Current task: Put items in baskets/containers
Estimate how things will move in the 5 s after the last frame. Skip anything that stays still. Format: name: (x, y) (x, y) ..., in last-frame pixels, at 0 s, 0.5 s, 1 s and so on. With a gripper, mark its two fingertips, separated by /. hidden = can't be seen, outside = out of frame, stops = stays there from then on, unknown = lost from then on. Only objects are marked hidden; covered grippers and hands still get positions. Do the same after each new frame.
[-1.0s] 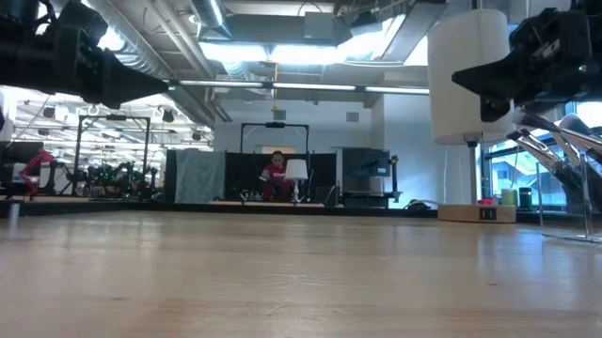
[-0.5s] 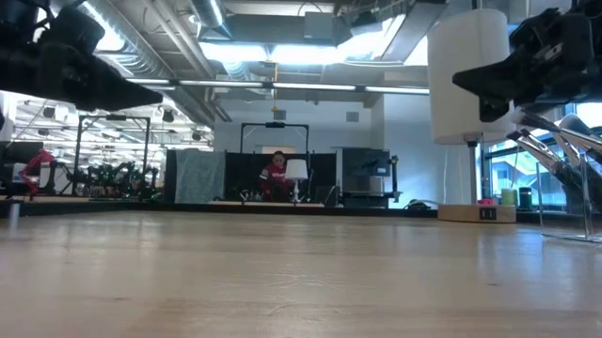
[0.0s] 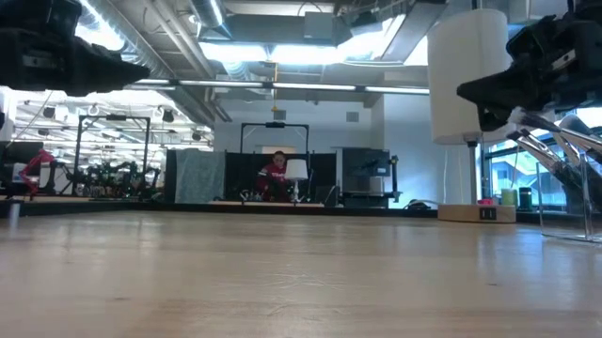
robot's left gripper: (148, 74)/(148, 74) (138, 71)/(138, 71) (138, 62)/(138, 62) (151, 72)/(150, 71) stops
robot's right gripper: (459, 92)/(457, 93) (467, 74)/(465, 76) (464, 72)/(462, 73) (474, 99)/(471, 100) (477, 65)/(475, 66) (486, 77)/(483, 79) stops

